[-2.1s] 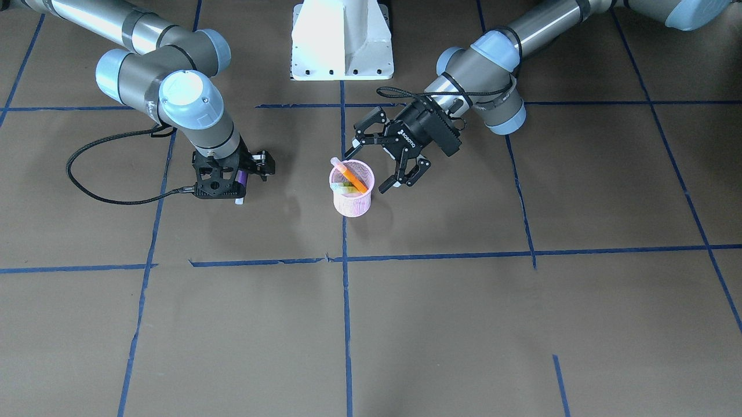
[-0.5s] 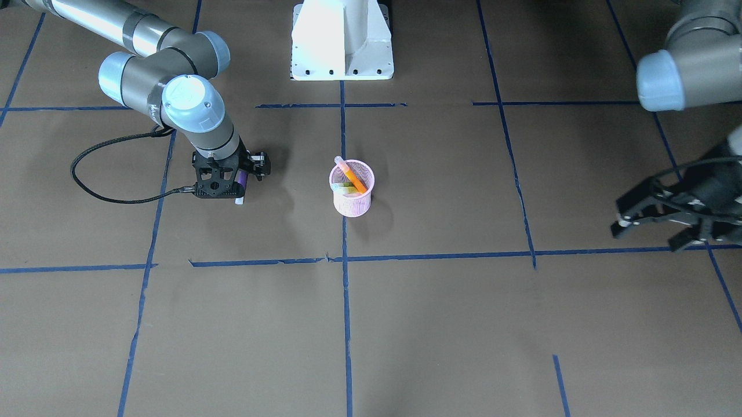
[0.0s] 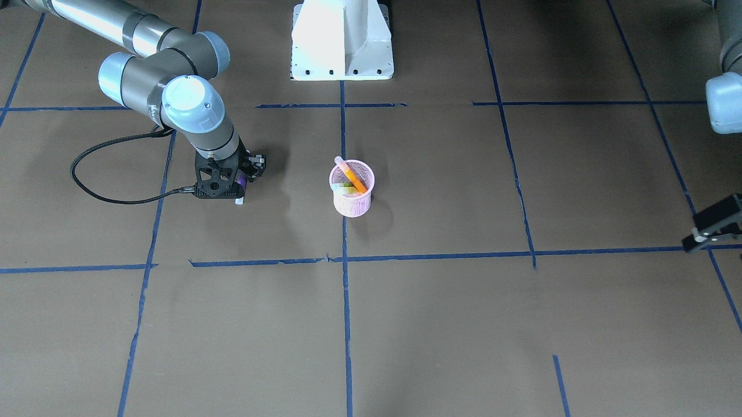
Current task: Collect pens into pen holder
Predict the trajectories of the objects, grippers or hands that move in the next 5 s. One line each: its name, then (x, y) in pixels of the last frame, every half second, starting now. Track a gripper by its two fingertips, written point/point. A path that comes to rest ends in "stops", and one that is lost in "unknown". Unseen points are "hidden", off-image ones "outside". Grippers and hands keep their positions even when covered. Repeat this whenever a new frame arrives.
purple pen with clear cap: (241, 184) (241, 184) (243, 183) (245, 182) (252, 179) (259, 177) (284, 184) (308, 187) (330, 190) (351, 192) (351, 192)
robot's left gripper: outside/(701, 251) outside outside outside outside outside outside outside stops
robot's right gripper: (251, 179)/(234, 179) (249, 180)/(235, 180) (247, 181)/(239, 181) (252, 179)/(245, 180) (261, 176)/(253, 176) (262, 173)/(254, 174) (289, 178)/(280, 179) (320, 193)/(311, 194) (346, 200)/(337, 203) (365, 187)/(357, 190) (367, 179)/(359, 183)

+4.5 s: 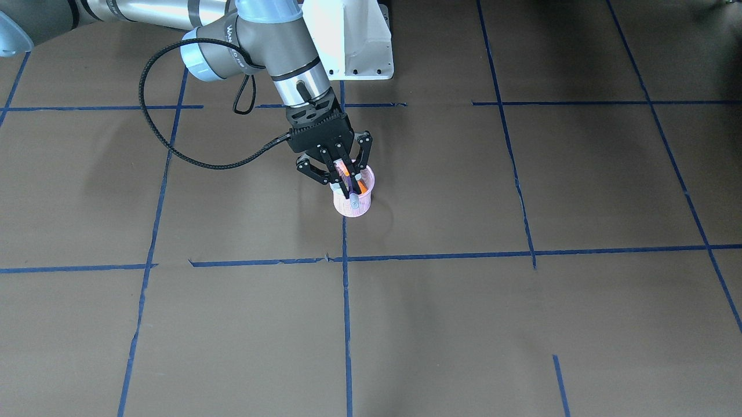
robot's right gripper: (364, 188)/(356, 191) (367, 179)/(360, 183) (365, 181)/(357, 186) (377, 172)/(338, 192) (346, 179)/(298, 200) (214, 181)/(160, 200) (46, 183)/outside outside outside outside outside

